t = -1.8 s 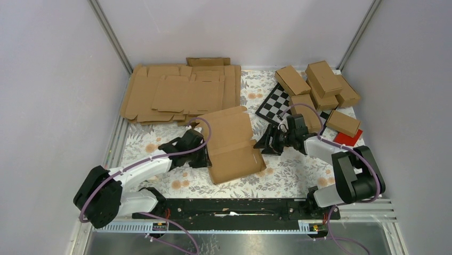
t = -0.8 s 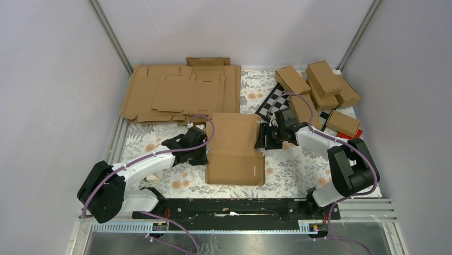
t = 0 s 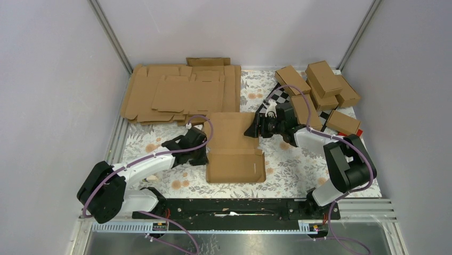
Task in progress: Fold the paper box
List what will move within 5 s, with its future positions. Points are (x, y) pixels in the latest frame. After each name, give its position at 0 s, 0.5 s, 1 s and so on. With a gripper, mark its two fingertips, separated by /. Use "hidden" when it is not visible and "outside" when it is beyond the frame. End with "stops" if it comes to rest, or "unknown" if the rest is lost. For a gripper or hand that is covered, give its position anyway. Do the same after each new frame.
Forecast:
brown cardboard box: (234, 148) (234, 153) (232, 159) (228, 160) (226, 158) (225, 155) (221, 162) (216, 166) (217, 160) (220, 152) (223, 159)
robot's left gripper: (208, 162)/(208, 162) (207, 162)/(207, 162) (202, 162)/(210, 161) (207, 134)/(224, 136) (231, 102)/(243, 113) (235, 115)/(241, 126) (237, 125)/(240, 129) (233, 123)/(239, 131) (233, 111)/(239, 121) (231, 110)/(236, 118) (230, 121)/(233, 128)
robot's right gripper: (244, 133)/(252, 133) (243, 145)/(250, 142) (245, 148)/(251, 145) (248, 146)/(249, 146) (243, 137)/(243, 137) (242, 140)/(242, 139) (241, 136)/(243, 134) (241, 136)/(243, 135) (241, 134)/(241, 134) (238, 124)/(238, 124) (240, 127)/(240, 127)

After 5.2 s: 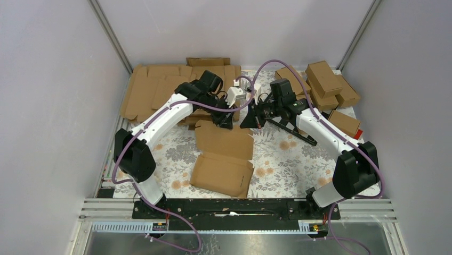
brown cardboard box: (223, 159) (234, 154) (232, 152) (232, 152) (233, 153) (234, 153) (237, 152) (240, 153) stops
robot's left gripper: (231, 125)/(233, 128) (230, 123)/(230, 123) (219, 122)/(219, 122) (217, 126)/(217, 126) (215, 130)/(221, 131) (225, 137)/(225, 138) (228, 139)/(228, 139) (225, 139)/(225, 139) (226, 139)/(226, 139) (228, 140)/(228, 140) (229, 140)/(230, 140)
robot's right gripper: (240, 126)/(240, 126) (246, 123)/(261, 118) (264, 136)/(282, 141) (254, 150)/(268, 157) (253, 153)/(265, 158) (254, 154)/(263, 158) (250, 149)/(265, 153) (260, 137)/(274, 146) (268, 131)/(279, 144) (262, 130)/(272, 143) (260, 136)/(267, 143)

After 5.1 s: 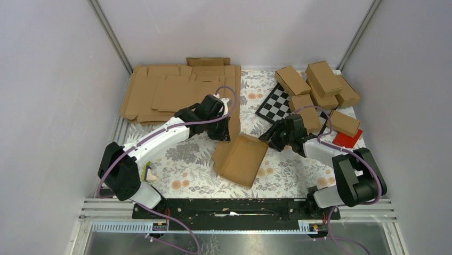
brown cardboard box: (239, 156) (239, 156) (240, 156) (241, 155) (243, 157) (243, 157) (241, 156) (241, 156) (239, 152) (236, 149) (234, 147)
robot's left gripper: (229, 140)/(230, 140) (230, 139)/(230, 139) (232, 137)/(232, 137) (234, 137)/(234, 137) (238, 139)/(238, 139) (239, 140)/(239, 140) (238, 138)/(238, 138) (237, 134)/(238, 134) (238, 132)/(238, 132) (239, 129)/(239, 129) (234, 119)/(241, 126)
robot's right gripper: (259, 137)/(266, 144) (259, 144)/(266, 147) (258, 146)/(267, 147) (254, 149)/(264, 148) (255, 149)/(265, 148) (259, 150)/(261, 150) (258, 151)/(258, 151) (256, 154)/(266, 152) (255, 153)/(263, 150) (259, 156)/(262, 154) (259, 156)/(259, 156)

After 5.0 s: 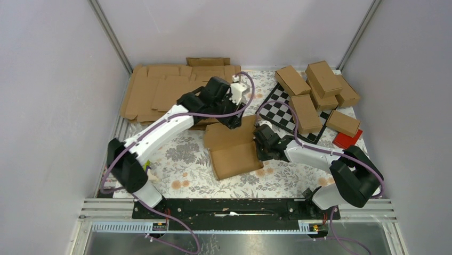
brown cardboard box: (234, 147) (237, 140) (241, 136) (241, 137) (242, 135) (242, 136) (242, 136) (241, 135) (241, 135) (243, 134) (245, 135)
robot's left gripper: (232, 117)/(240, 124) (190, 113)/(211, 117) (188, 139)/(206, 137) (196, 142)/(212, 141) (200, 139)/(216, 139) (204, 139)/(219, 140) (206, 124)/(221, 125) (211, 116)/(223, 117) (218, 118)/(220, 118) (221, 117)/(221, 117) (224, 122)/(224, 122)
robot's right gripper: (259, 156)/(259, 156) (262, 155)/(262, 155) (265, 154)/(265, 154) (265, 151)/(265, 151) (262, 152)/(269, 153) (260, 141)/(279, 141) (260, 122)/(278, 123) (256, 120)/(272, 118) (263, 120)/(265, 120) (267, 118)/(267, 118) (270, 122)/(270, 122)

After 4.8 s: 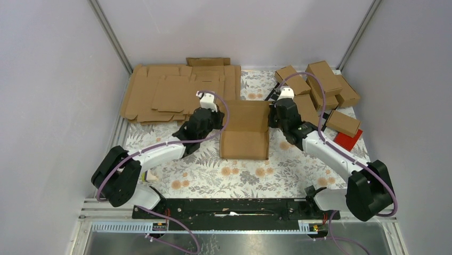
brown cardboard box: (244, 130) (246, 143) (247, 147) (247, 148) (250, 146) (251, 145) (251, 148) (250, 151) (250, 150) (248, 154) (246, 156)
robot's left gripper: (223, 113)/(223, 113) (223, 129)/(223, 129) (223, 134)/(223, 134) (223, 134)/(223, 134) (224, 134)/(224, 134) (225, 134)/(225, 134) (226, 134)/(226, 134) (227, 135)/(229, 136) (229, 137)/(230, 137) (224, 142)/(234, 145) (211, 152)/(228, 156)
robot's right gripper: (270, 116)/(270, 116) (269, 129)/(269, 129) (266, 134)/(273, 134) (258, 138)/(277, 136) (260, 121)/(281, 116) (265, 106)/(284, 113) (262, 121)/(278, 129) (264, 126)/(275, 132) (266, 132)/(275, 138) (268, 140)/(274, 144) (265, 141)/(271, 144)

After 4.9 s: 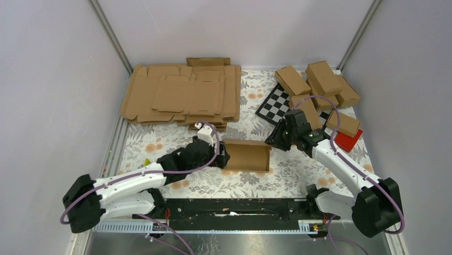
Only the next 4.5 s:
robot's left gripper: (212, 151)/(229, 155) (210, 141)/(229, 145) (198, 129)/(213, 123) (205, 156)/(217, 153) (199, 155)/(213, 151) (203, 149)/(220, 146) (208, 148)/(225, 146) (211, 150)/(227, 149) (211, 148)/(227, 148) (215, 158)/(224, 157)
robot's right gripper: (265, 141)/(271, 144) (264, 141)/(270, 144) (264, 141)/(270, 144) (264, 149)/(269, 151) (264, 153)/(270, 156) (263, 157)/(270, 160) (262, 158)/(273, 162) (259, 157)/(277, 161) (258, 157)/(275, 160) (255, 162)/(267, 165)

